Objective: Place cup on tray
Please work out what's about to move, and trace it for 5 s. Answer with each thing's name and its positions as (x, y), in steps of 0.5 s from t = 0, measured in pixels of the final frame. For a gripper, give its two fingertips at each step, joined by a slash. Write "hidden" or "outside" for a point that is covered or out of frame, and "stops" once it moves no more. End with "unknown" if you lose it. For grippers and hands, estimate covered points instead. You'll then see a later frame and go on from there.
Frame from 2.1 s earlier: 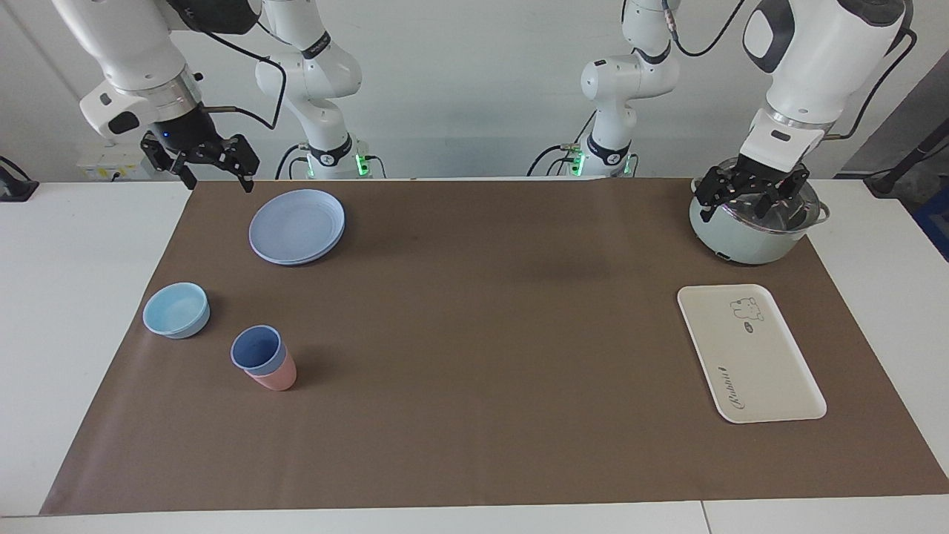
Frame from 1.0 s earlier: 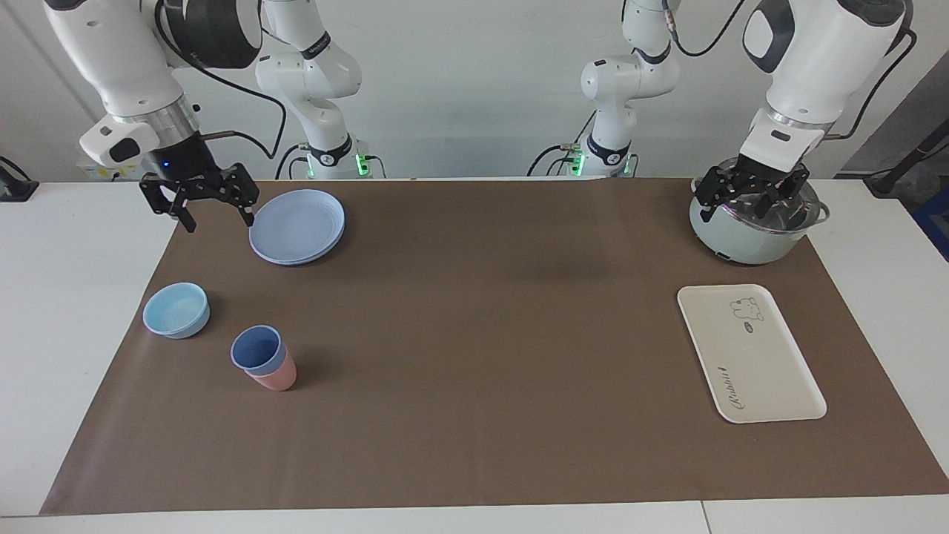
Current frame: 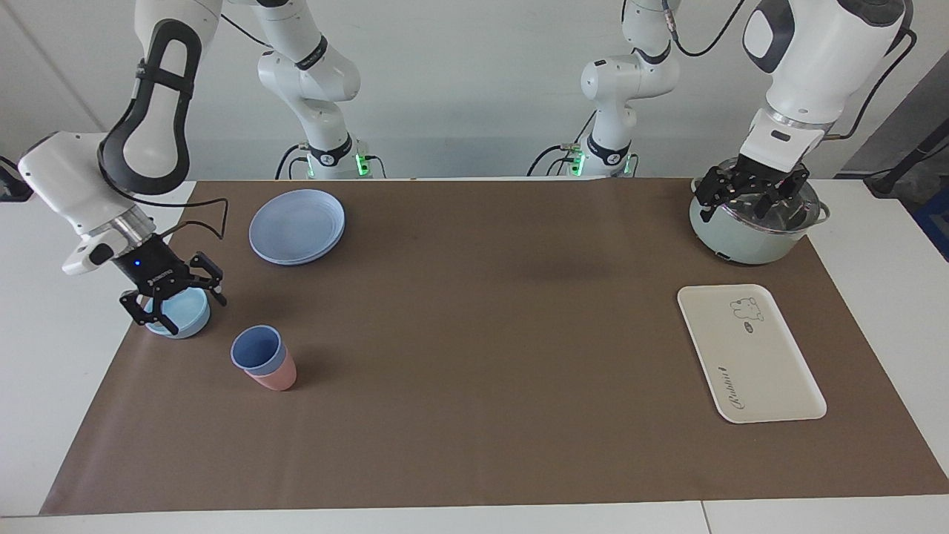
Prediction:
blue cup: (262, 356) (262, 356) (263, 357) (266, 359) (270, 358) (279, 356) (270, 358) (260, 350) (269, 331) (330, 302) (407, 271)
pink cup: (270, 365) (270, 365) (271, 365) (274, 366) (278, 366) (284, 365) (278, 366) (268, 356) (272, 332) (327, 302) (396, 271)
robot's right gripper: (178, 333)/(223, 306) (213, 364)/(253, 334) (241, 378)/(279, 346) (249, 379)/(287, 348) (259, 381)/(297, 349) (269, 383)/(307, 352) (268, 385)/(302, 359) (262, 377)/(301, 352) (245, 358)/(290, 336) (306, 321)/(350, 303) (376, 287)/(414, 271)

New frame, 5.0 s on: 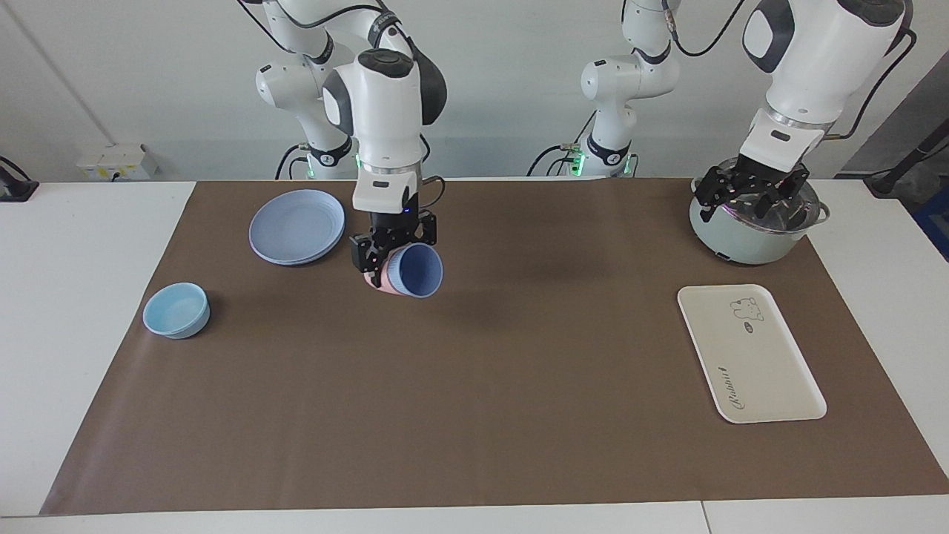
blue cup: (409, 270) (434, 243) (436, 240) (436, 241) (436, 243) (436, 243) (442, 242) (530, 284) (663, 326) (740, 343) (768, 356)
pink cup: (399, 270) (417, 244) (417, 242) (416, 243) (415, 243) (415, 243) (415, 245) (409, 256) (376, 292) (338, 322) (314, 335)
robot's left gripper: (707, 218)/(758, 214) (702, 214)/(753, 210) (633, 203)/(670, 210) (517, 263)/(537, 265) (451, 240)/(473, 244) (446, 238)/(456, 240) (459, 243)/(461, 244) (555, 283)/(557, 283) (694, 329)/(696, 329) (788, 330)/(790, 330) (811, 350)/(814, 350)
robot's right gripper: (378, 285)/(415, 270) (406, 255)/(437, 241) (406, 255)/(437, 241) (405, 256)/(436, 243) (405, 257)/(436, 243) (405, 257)/(436, 243) (404, 259)/(435, 245) (402, 262)/(434, 249) (364, 307)/(405, 289) (305, 356)/(346, 330) (295, 361)/(331, 333)

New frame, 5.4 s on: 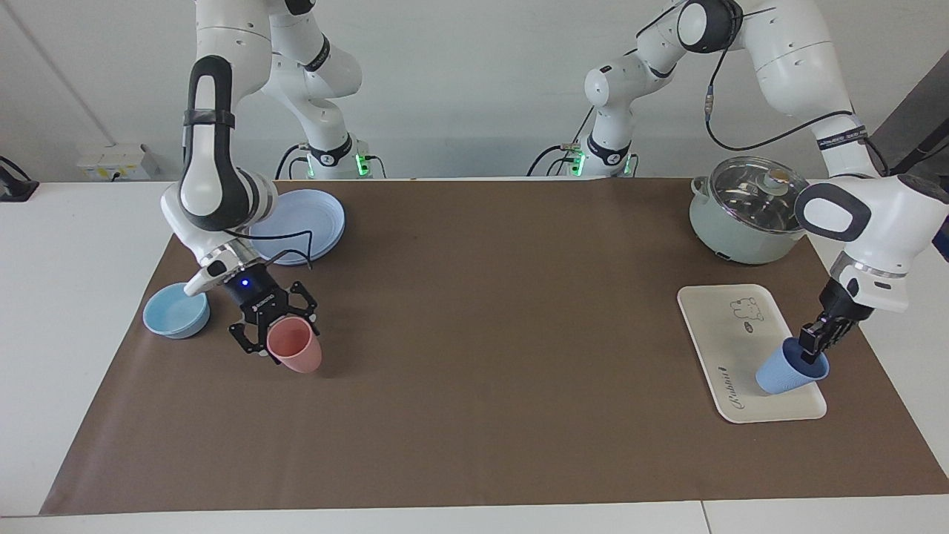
robot's left gripper: (809, 362)/(811, 361) (813, 360)/(816, 360) (806, 363)/(822, 358) (781, 347)/(825, 342) (733, 299)/(780, 293) (707, 243)/(756, 236) (705, 217)/(757, 213) (706, 217)/(758, 214) (714, 219)/(767, 216) (710, 218)/(763, 215) (707, 219)/(759, 217)
robot's right gripper: (283, 363)/(318, 338) (285, 366)/(319, 341) (283, 364)/(317, 340) (279, 364)/(318, 336) (270, 358)/(313, 332) (291, 342)/(338, 321) (280, 345)/(329, 322) (272, 345)/(321, 317) (231, 300)/(286, 281) (206, 232)/(259, 234) (199, 204)/(249, 210)

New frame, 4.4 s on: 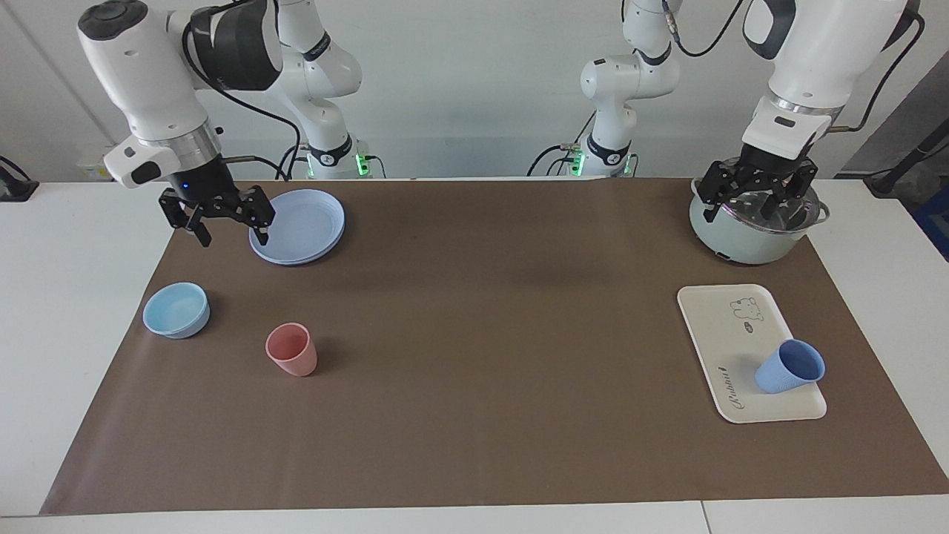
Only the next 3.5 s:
robot's right gripper: (209, 244)/(263, 243) (199, 208)/(249, 214) (200, 198)/(252, 202) (202, 197)/(254, 202) (199, 197)/(250, 202) (200, 197)/(252, 202) (198, 197)/(249, 202) (188, 196)/(241, 203)

